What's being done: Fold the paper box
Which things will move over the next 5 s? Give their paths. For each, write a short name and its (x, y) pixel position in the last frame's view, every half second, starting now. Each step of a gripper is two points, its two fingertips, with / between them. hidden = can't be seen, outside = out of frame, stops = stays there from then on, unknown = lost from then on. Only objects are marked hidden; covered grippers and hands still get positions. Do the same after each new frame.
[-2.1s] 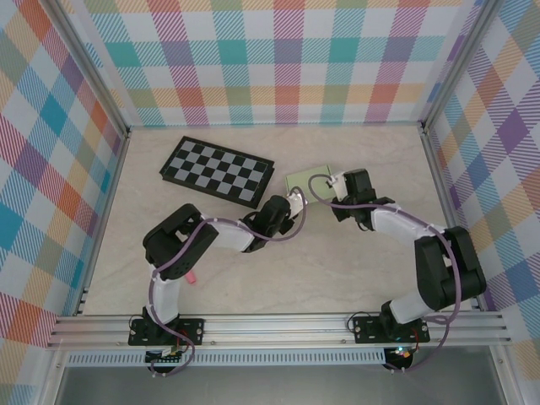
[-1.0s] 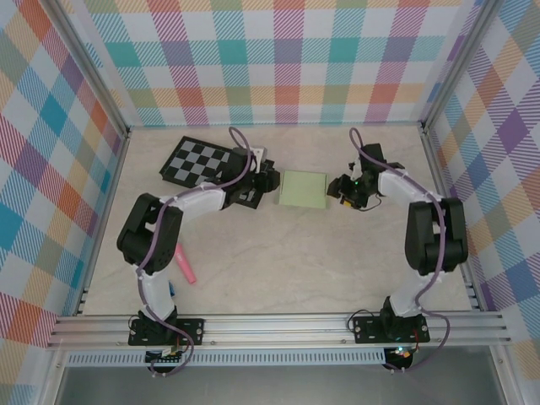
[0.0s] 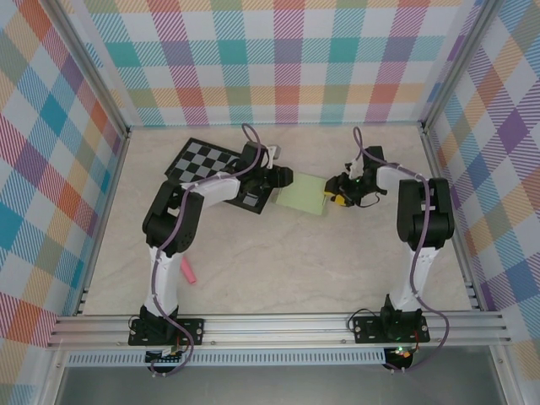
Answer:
light green paper box: (302, 193) (306, 193) (306, 193) (305, 200) (303, 207) (302, 209) (302, 208) (303, 206) (310, 203) (301, 204) (297, 205)
folded chessboard: (221, 175) (207, 172) stops
robot's left gripper: (280, 177)/(292, 177) (258, 174)/(273, 175) (275, 166)/(289, 166) (286, 183)/(297, 184) (279, 198)/(290, 198) (254, 209)/(268, 214) (275, 229)/(285, 242) (278, 221)/(285, 228) (279, 216)/(281, 218) (271, 193)/(274, 195) (261, 193)/(266, 195)
robot's right gripper: (323, 193)/(331, 199) (330, 189)/(340, 196) (331, 189)/(341, 196) (329, 192)/(336, 198) (321, 198)/(328, 205) (335, 213)/(347, 217) (332, 238)/(348, 240) (330, 226)/(344, 228) (329, 226)/(343, 228) (329, 219)/(345, 218) (335, 193)/(349, 191)

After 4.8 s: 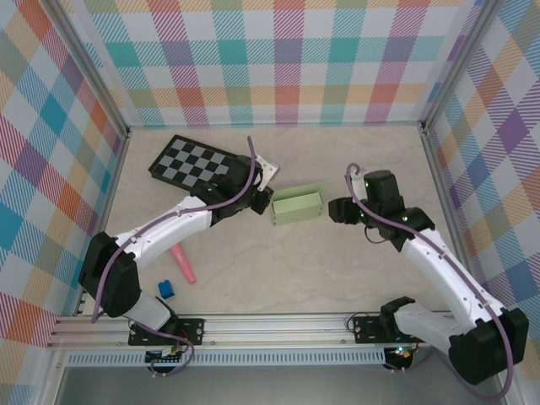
light green paper box: (297, 205) (297, 205) (296, 205) (293, 205) (290, 205) (290, 205) (288, 204) (286, 202) stops
robot's left gripper: (266, 189)/(269, 191) (259, 193)/(266, 197) (264, 198)/(270, 201) (264, 198)/(270, 201) (257, 197)/(267, 201) (256, 198)/(266, 202) (261, 201)/(265, 203) (261, 196)/(264, 197) (262, 195)/(262, 195) stops
robot's right gripper: (332, 206)/(347, 203) (328, 186)/(339, 181) (323, 183)/(328, 180) (318, 189)/(325, 185) (319, 188)/(326, 184) (314, 192)/(322, 187) (313, 191)/(315, 189) (311, 189)/(311, 189) stops

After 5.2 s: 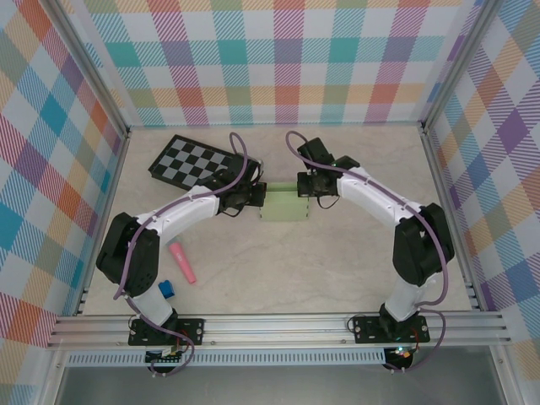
robot's left gripper: (261, 194)/(261, 194) (260, 194)/(260, 194) (263, 196)/(263, 196) (263, 190)/(263, 190) (265, 189)/(265, 189) (266, 189)/(266, 189) (267, 190)/(267, 190) (268, 190)/(269, 191) (262, 189)/(281, 194) (254, 174)/(277, 191) (269, 187)/(272, 216)
robot's right gripper: (307, 188)/(307, 188) (306, 188)/(306, 188) (310, 202)/(310, 202) (309, 190)/(309, 190) (310, 192)/(310, 192) (311, 190)/(311, 190) (312, 192)/(312, 193) stops

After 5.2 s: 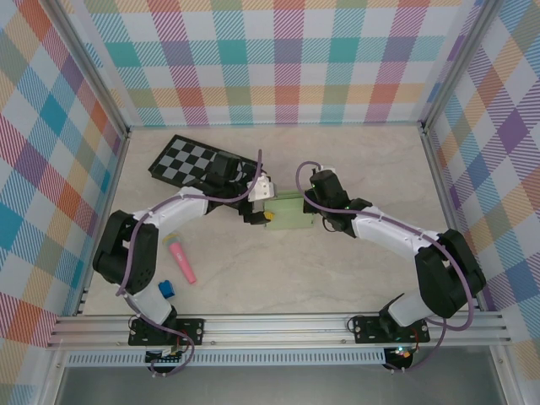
light green paper box: (289, 210) (289, 210) (288, 209) (288, 208) (292, 206) (295, 204) (295, 201) (295, 200) (295, 198) stops
robot's left gripper: (271, 185)/(273, 215) (281, 194)/(282, 222) (282, 190)/(284, 213) (286, 193)/(287, 210) (287, 192)/(289, 209) (289, 190)/(291, 208) (289, 190)/(293, 207) (290, 189)/(294, 206) (290, 187)/(295, 207) (267, 162)/(284, 186) (249, 171)/(274, 175)
robot's right gripper: (312, 195)/(312, 195) (311, 195)/(311, 195) (311, 194)/(311, 194) (312, 195)/(312, 195) (316, 205)/(324, 204) (314, 186)/(330, 206) (305, 179)/(311, 205) (305, 188)/(308, 201) (308, 187)/(311, 198) (306, 182)/(309, 190) (305, 181)/(307, 188)

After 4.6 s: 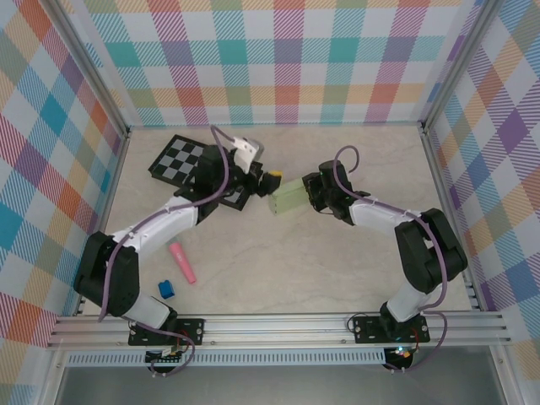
light green paper box: (293, 196) (292, 195) (292, 194) (292, 192) (292, 191) (292, 191) (292, 191) (291, 191) (291, 191) (289, 194) (286, 206)
robot's left gripper: (258, 156)/(280, 173) (249, 182)/(274, 186) (253, 189)/(277, 193) (248, 194)/(272, 199) (248, 189)/(273, 195) (248, 189)/(273, 195) (248, 188)/(274, 195) (234, 159)/(263, 166) (185, 173)/(217, 169) (168, 182)/(199, 174) (162, 195)/(192, 186)
robot's right gripper: (306, 181)/(308, 189) (305, 181)/(307, 188) (304, 181)/(306, 187) (301, 180)/(303, 185) (302, 175)/(307, 182) (306, 171)/(313, 179) (307, 171)/(314, 179) (296, 150)/(316, 167) (284, 181)/(308, 193) (283, 184)/(302, 192) (280, 200)/(293, 204)

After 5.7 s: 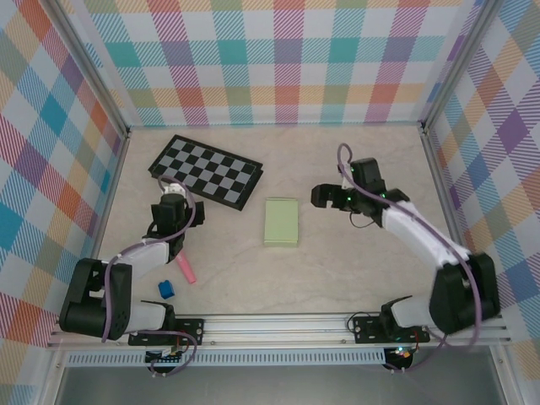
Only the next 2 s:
robot's left gripper: (164, 205)/(194, 204) (176, 202)/(204, 202) stops
robot's right gripper: (314, 197)/(340, 199) (359, 204)/(390, 201) (353, 203)/(381, 201) (357, 193)/(385, 193) (355, 194)/(383, 193)

